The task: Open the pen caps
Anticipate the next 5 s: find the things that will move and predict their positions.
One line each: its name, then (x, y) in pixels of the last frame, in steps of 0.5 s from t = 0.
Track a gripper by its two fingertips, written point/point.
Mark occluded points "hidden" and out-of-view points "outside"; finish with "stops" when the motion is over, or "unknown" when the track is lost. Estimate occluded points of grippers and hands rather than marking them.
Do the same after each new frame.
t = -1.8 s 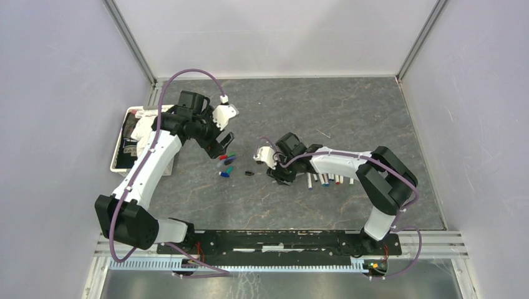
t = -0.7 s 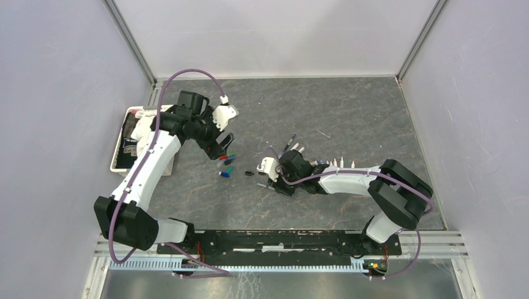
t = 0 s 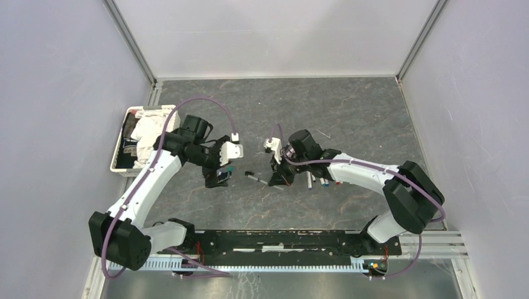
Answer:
thin gray pen: (267, 183) (257, 188) (256, 186) (258, 183) (268, 184) (293, 177) (318, 165) (334, 162) (333, 169) (331, 173) (331, 173)
robot's left gripper: (227, 161)/(228, 184) (243, 172)/(238, 192) (242, 181)/(242, 182) (242, 180)/(242, 180) (246, 171)/(246, 171) (234, 163)/(234, 163) (240, 165)/(240, 166) (237, 161)/(239, 167) (228, 118)/(240, 138) (217, 111)/(231, 130) (211, 107)/(226, 126)
robot's right gripper: (269, 183)/(269, 183) (257, 187)/(257, 187) (256, 184)/(256, 183) (249, 189)/(249, 187) (256, 182)/(256, 182) (279, 187)/(279, 187) (313, 160)/(314, 160) (332, 163)/(333, 163) (330, 167)/(334, 168) (330, 165)/(333, 166) (295, 155)/(303, 148)

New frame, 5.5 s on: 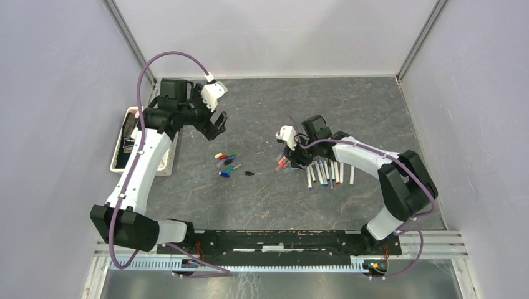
white marker with light blue cap: (301, 166) (301, 166) (298, 164) (297, 159) (285, 167) (272, 175) (260, 183) (263, 180) (265, 178) stops
robot's left gripper: (209, 110)/(225, 128) (209, 112)/(224, 130) (209, 114)/(224, 131) (210, 116)/(224, 134) (224, 138)/(229, 161) (245, 162)/(241, 185) (246, 173)/(244, 183) (245, 177)/(245, 180) (251, 179)/(250, 182) (251, 177)/(251, 180) (253, 174)/(252, 177)
robot's right gripper: (292, 165)/(295, 156) (297, 167)/(299, 159) (298, 166)/(299, 162) (297, 157)/(297, 157) (281, 155)/(281, 155) (262, 181)/(262, 180) (255, 181)/(256, 181) (253, 180)/(255, 175) (262, 170)/(270, 155) (272, 155)/(285, 138) (265, 178)/(271, 162)

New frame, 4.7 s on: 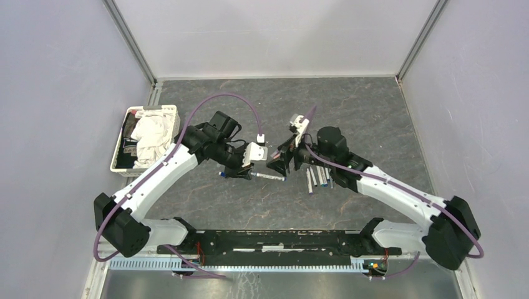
robot's left gripper: (252, 175)/(252, 178) (253, 173)/(253, 176) (254, 169)/(253, 180) (245, 161)/(242, 179) (239, 154)/(236, 171) (241, 159)/(239, 173) (237, 167)/(234, 182) (247, 171)/(243, 184) (247, 173)/(246, 175) stops
robot's right gripper: (267, 164)/(277, 148) (264, 183)/(267, 169) (260, 176)/(260, 175) (257, 179)/(257, 179) (255, 180)/(255, 179) (256, 183)/(256, 183) (258, 185)/(258, 184) (252, 180)/(252, 179) (251, 178)/(251, 178) (249, 183)/(249, 182) (247, 183)/(248, 182)

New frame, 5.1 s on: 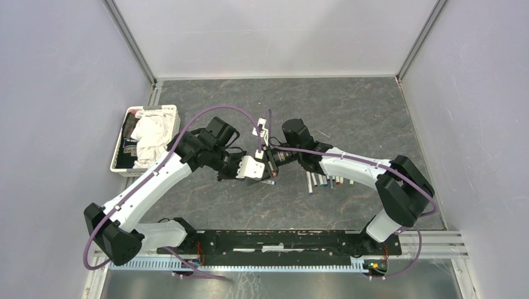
white marker with light blue cap: (260, 180) (266, 183) (274, 193) (271, 187) (268, 179) (266, 179) (265, 179) (264, 180) (270, 187) (291, 207) (275, 184)
robot's left gripper: (245, 177)/(245, 179) (247, 166)/(246, 168) (217, 157)/(217, 157) (244, 166)/(239, 185) (251, 171)/(248, 184) (250, 177)/(249, 180) (250, 179)/(250, 181) (248, 178)/(248, 181) (246, 176)/(245, 178) (208, 154)/(208, 154) (240, 158)/(234, 184)
robot's right gripper: (247, 183)/(248, 183) (255, 177)/(256, 176) (285, 203)/(286, 203) (270, 190)/(271, 189) (265, 185)/(265, 184) (264, 184)/(264, 184) (255, 184)/(257, 181) (251, 183)/(252, 182) (253, 183)/(253, 182) (287, 213)/(288, 213) (261, 180)/(261, 180)

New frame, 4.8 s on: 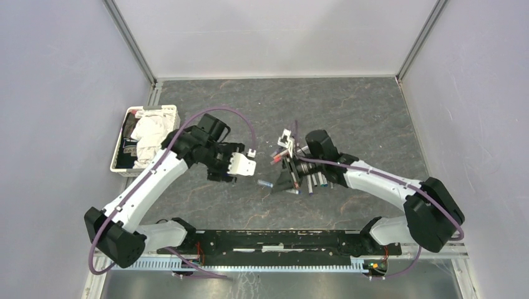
white marker with light blue cap: (279, 188) (266, 178) (262, 174) (262, 173) (263, 173) (272, 184) (289, 204) (276, 192) (266, 183) stops
robot's left gripper: (233, 158)/(228, 177) (239, 144)/(236, 171) (244, 156)/(238, 181) (249, 165)/(244, 183) (249, 168)/(248, 171) (248, 166)/(247, 169) (199, 148)/(199, 148) (245, 165)/(238, 184) (251, 176)/(249, 180) (251, 183)/(251, 185) (252, 182)/(252, 184)
robot's right gripper: (272, 192)/(272, 192) (253, 177)/(253, 177) (251, 178)/(252, 178) (249, 176)/(249, 175) (249, 176)/(249, 176) (251, 176)/(251, 175) (284, 211)/(284, 211) (263, 188)/(263, 188) (254, 185)/(254, 184) (257, 185)/(261, 179) (260, 188)/(261, 185)

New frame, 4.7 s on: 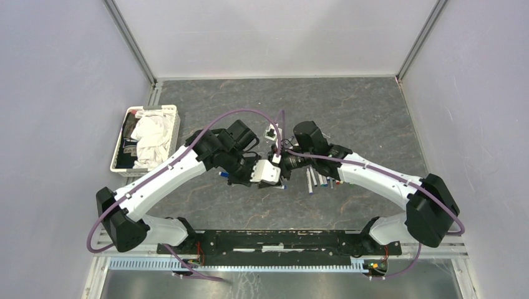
white marker with light blue cap: (267, 183) (267, 183) (266, 183) (265, 182) (271, 186) (285, 195) (280, 194) (271, 185) (264, 179) (270, 185) (284, 198)
robot's left gripper: (252, 183)/(251, 185) (251, 182)/(251, 184) (253, 178)/(251, 188) (252, 182)/(250, 187) (249, 179)/(249, 181) (200, 159)/(200, 159) (241, 170)/(235, 187) (252, 174)/(250, 182) (249, 179)/(248, 183) (247, 178)/(246, 180) (203, 157)/(203, 157)
robot's right gripper: (258, 186)/(261, 180) (258, 189)/(259, 187) (256, 188)/(256, 187) (254, 188)/(254, 188) (254, 187)/(255, 187) (286, 211)/(287, 210) (267, 194)/(268, 193) (255, 188)/(256, 188) (252, 186)/(253, 186) (253, 186)/(253, 186) (288, 214)/(288, 214)

